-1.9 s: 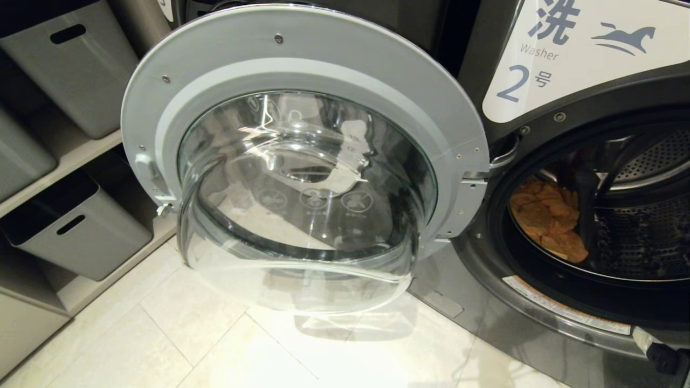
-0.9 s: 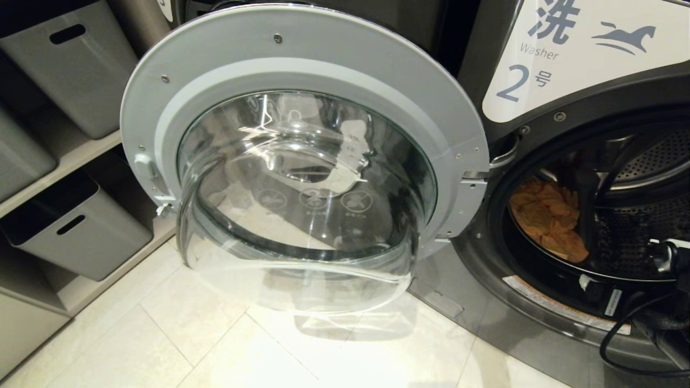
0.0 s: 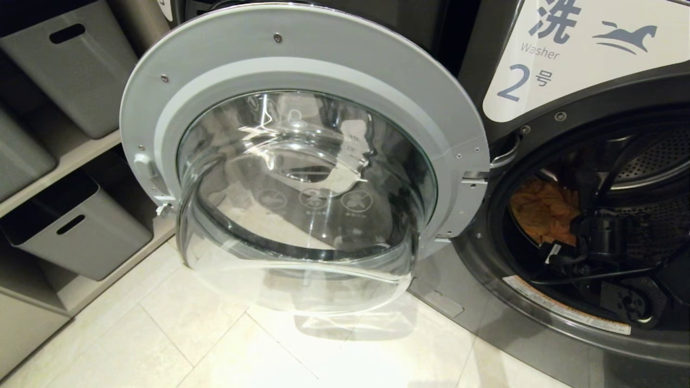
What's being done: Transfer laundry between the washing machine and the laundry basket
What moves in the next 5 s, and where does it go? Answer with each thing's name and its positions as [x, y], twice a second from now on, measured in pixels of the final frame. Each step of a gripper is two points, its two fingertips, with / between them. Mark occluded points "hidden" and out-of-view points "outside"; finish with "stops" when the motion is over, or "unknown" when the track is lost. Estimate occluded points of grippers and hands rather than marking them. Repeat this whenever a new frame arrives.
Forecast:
right gripper: [544, 261]/[567, 233] [541, 250]/[562, 219] [526, 231]/[553, 204] [521, 216]/[546, 194] [520, 212]/[544, 191] [520, 211]/[544, 191] [519, 213]/[543, 193] [518, 215]/[540, 198] [523, 212]/[532, 204] [531, 207]/[537, 202] [543, 214]/[548, 208]

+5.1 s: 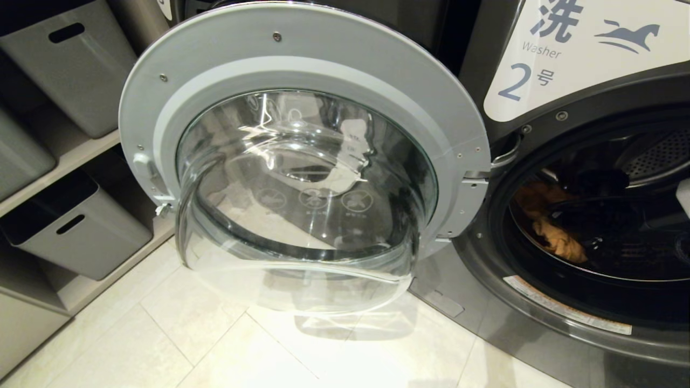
yellow garment: [550, 221] [570, 246] [590, 272] [638, 284] [632, 288] [628, 315] [631, 290] [621, 305] [631, 295] [629, 328] [600, 321]
round glass washer door: [304, 156] [304, 156] [304, 156] [304, 156] [304, 156] [304, 156] [302, 156] [159, 190] [70, 264] [20, 330] [17, 332]
right gripper: [544, 214]/[550, 209] [575, 241]/[580, 234] [606, 268]/[610, 260] outside outside outside outside outside outside outside outside

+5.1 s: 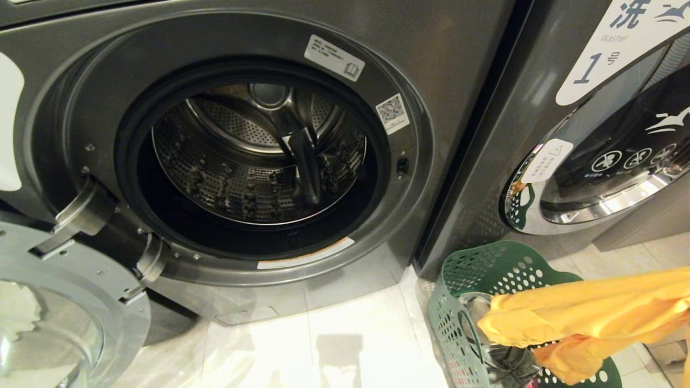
yellow garment: [596, 320] [586, 314] [541, 325] [508, 335] [508, 335] [552, 358] [560, 361] stops
round glass washer door: [17, 332] [17, 332] [17, 332] [17, 332] [17, 332] [56, 281] [63, 269] stops
right gripper: outside [640, 260]/[641, 305] [634, 270]/[650, 314] [636, 279]/[663, 321] [648, 282]/[675, 321] [644, 280]/[661, 313] [637, 287]/[652, 316] [626, 299]/[644, 323] outside outside outside

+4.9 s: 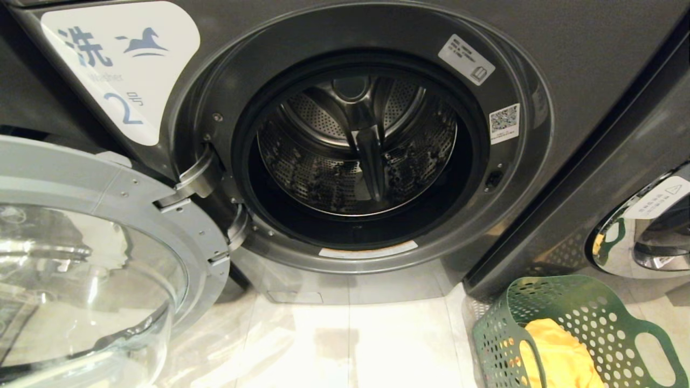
yellow garment: [560, 361] [560, 361] [560, 361] [557, 363] [551, 368] [544, 376] [539, 381] [536, 380] [531, 367] [524, 346] [517, 325]
round glass washer door: [63, 269] [63, 269] [63, 269] [65, 270] [71, 271] [82, 274] [91, 276] [97, 274] [109, 257] [126, 229] [144, 202]

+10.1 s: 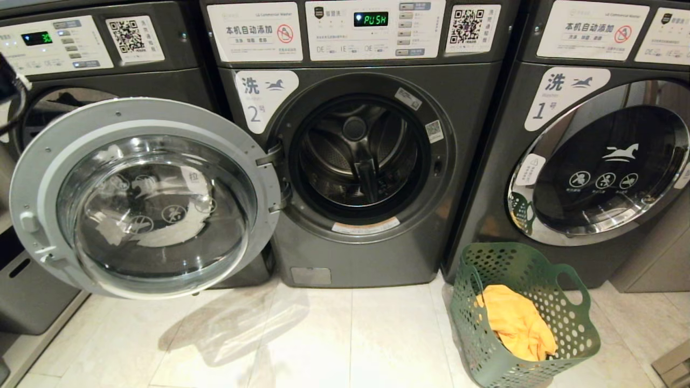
round glass washer door: [146, 197] [145, 197] [144, 197] [144, 197] [144, 197] [142, 206] [137, 217] [150, 232] [172, 244] [212, 248] [282, 232]
left gripper: outside [40, 68]/[38, 73] [63, 98]/[61, 103] [69, 114]/[66, 120] [63, 123]/[61, 129] [59, 127]/[57, 133] [55, 129]/[53, 135] [69, 132]/[69, 139] [91, 139]/[91, 147] [133, 156]/[131, 163] [225, 148]/[223, 155]

